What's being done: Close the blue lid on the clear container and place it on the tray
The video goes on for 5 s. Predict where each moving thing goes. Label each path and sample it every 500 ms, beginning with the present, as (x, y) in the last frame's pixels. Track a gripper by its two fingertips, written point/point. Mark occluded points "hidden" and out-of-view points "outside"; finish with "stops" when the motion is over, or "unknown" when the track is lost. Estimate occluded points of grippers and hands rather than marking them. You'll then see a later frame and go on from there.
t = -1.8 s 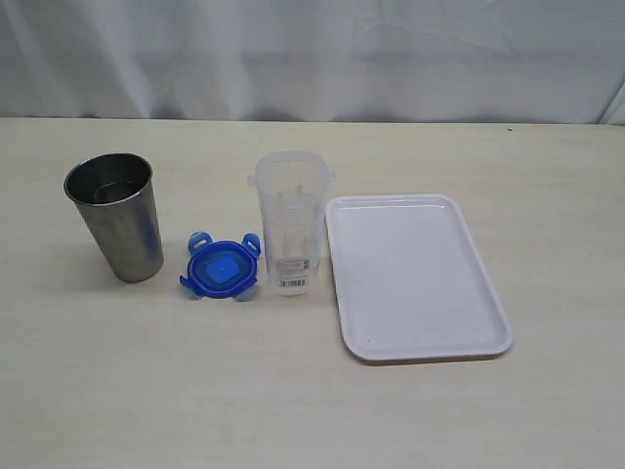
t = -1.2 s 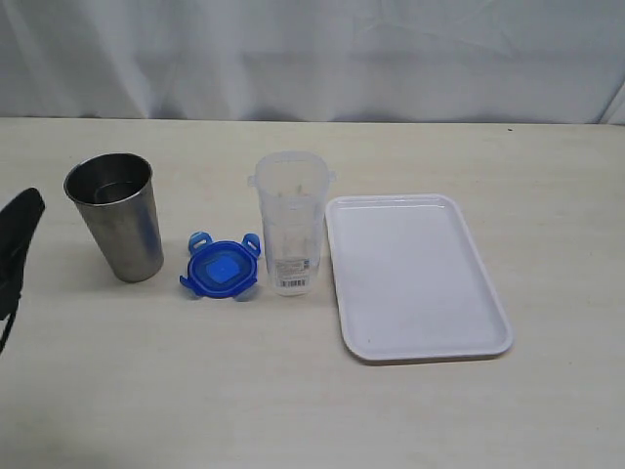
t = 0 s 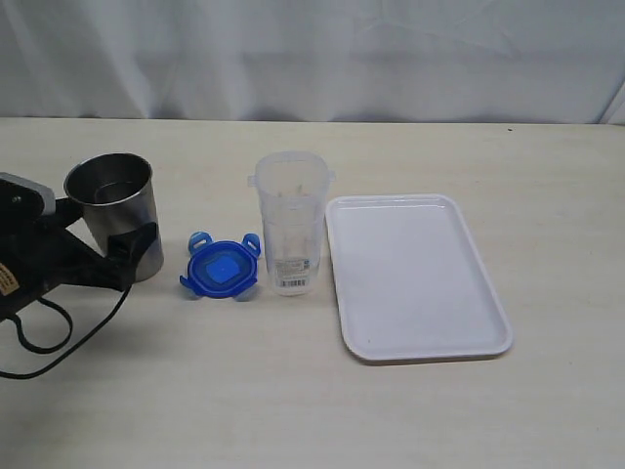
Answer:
stainless steel cup: (117, 216) (117, 216) (117, 216) (119, 217) (124, 219) (129, 220) (131, 211) (132, 199) (150, 138) (198, 110) (213, 106)
robot's left gripper: (85, 205)/(150, 230) (91, 202)/(155, 227) (87, 196)/(152, 220) (95, 189)/(159, 213) (96, 186)/(160, 208) (104, 185)/(159, 205) (120, 190)/(173, 213) (118, 164)/(172, 189) (138, 101)/(189, 122) (187, 71)/(239, 100) (212, 64)/(263, 95)

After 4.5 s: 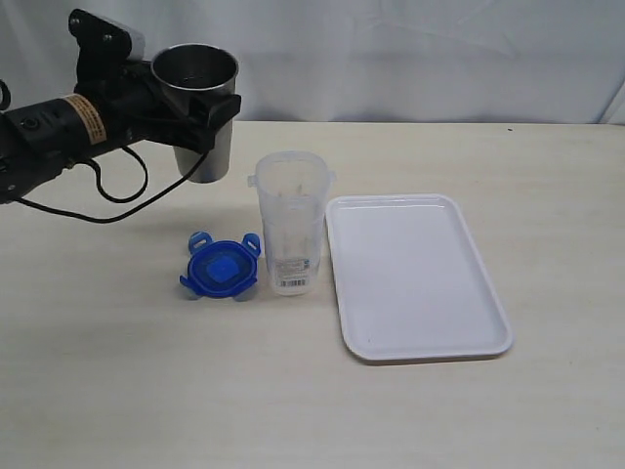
stainless steel cup: (198, 110) (213, 106) (228, 102) (239, 103) (248, 107) stops
robot's left gripper: (187, 71)/(239, 100) (212, 64)/(263, 95) (216, 60)/(267, 96) (234, 61)/(284, 99) (245, 69)/(290, 116) (246, 66)/(289, 119) (246, 64)/(288, 121) (246, 63)/(285, 125) (247, 62)/(284, 126) (249, 62)/(284, 129) (256, 64)/(286, 134)

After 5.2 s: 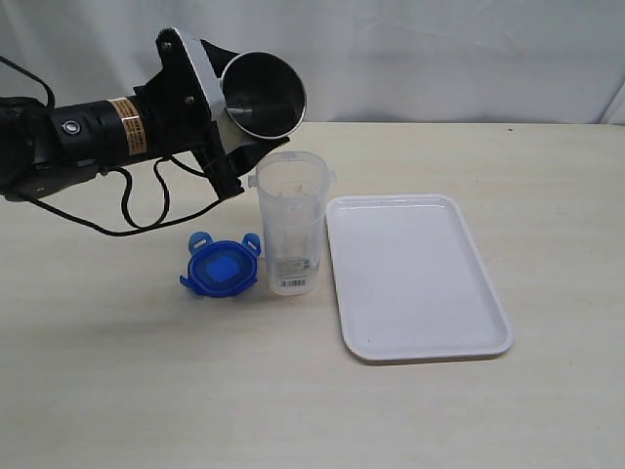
stainless steel cup: (246, 104) (247, 105) (247, 104) (245, 98) (244, 98) (244, 99) (244, 100) (239, 101) (216, 102) (193, 104) (140, 90)
robot's left gripper: (256, 64)/(285, 135) (259, 63)/(284, 137) (260, 62)/(283, 137) (260, 59)/(280, 135) (257, 58)/(276, 134) (256, 59)/(274, 135) (257, 60)/(274, 136) (256, 61)/(275, 137) (250, 66)/(282, 135) (228, 71)/(274, 120) (108, 49)/(165, 64)

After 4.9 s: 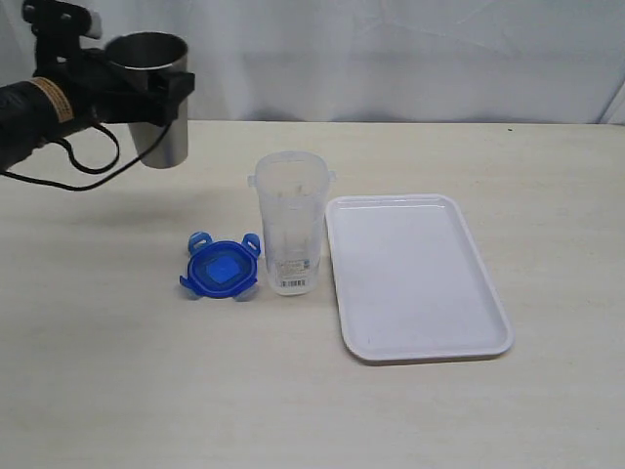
stainless steel cup: (151, 98) (108, 70) (122, 83) (102, 106) (111, 121) (134, 115) (145, 113) (146, 116) stops
robot's left gripper: (137, 60)/(193, 78) (96, 37)/(150, 48) (105, 49)/(156, 59) (74, 79)/(127, 87) (91, 84)/(141, 90) (124, 80)/(173, 89) (130, 90)/(178, 100) (131, 92)/(179, 101) (128, 95)/(178, 105) (129, 102)/(185, 117) (126, 111)/(182, 124)

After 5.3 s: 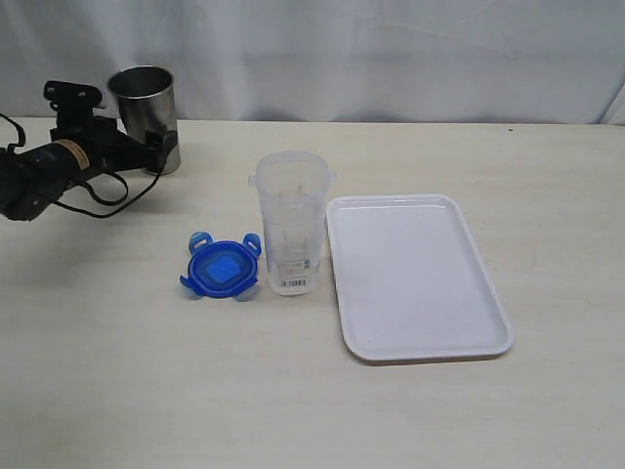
robot's left gripper: (118, 122)/(175, 134) (115, 153)/(171, 163) (76, 135)/(140, 145) (11, 27)/(97, 47) outside outside (116, 194)/(127, 195) (175, 254)/(189, 271) (183, 257)/(177, 286) (188, 235)/(195, 259) (187, 226)/(202, 245)

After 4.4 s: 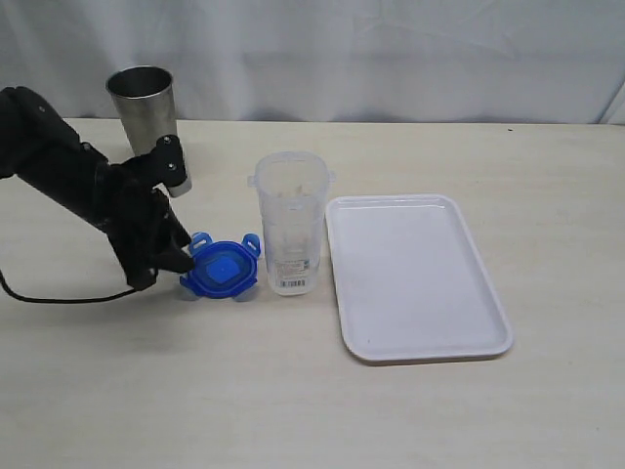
blue lid with clips: (222, 268) (222, 268) (223, 269) (224, 270) (217, 263) (204, 227) (185, 158) (196, 107) (218, 81) (243, 60) (267, 40)
robot's left gripper: (188, 246)/(191, 272) (189, 232)/(203, 251) (193, 229)/(208, 247) (206, 237)/(210, 242) (209, 239)/(210, 240) (198, 189)/(199, 191) (179, 121)/(180, 123) (183, 71)/(184, 73) (257, 41)/(259, 44) (302, 70)/(303, 73) (278, 10)/(279, 13)

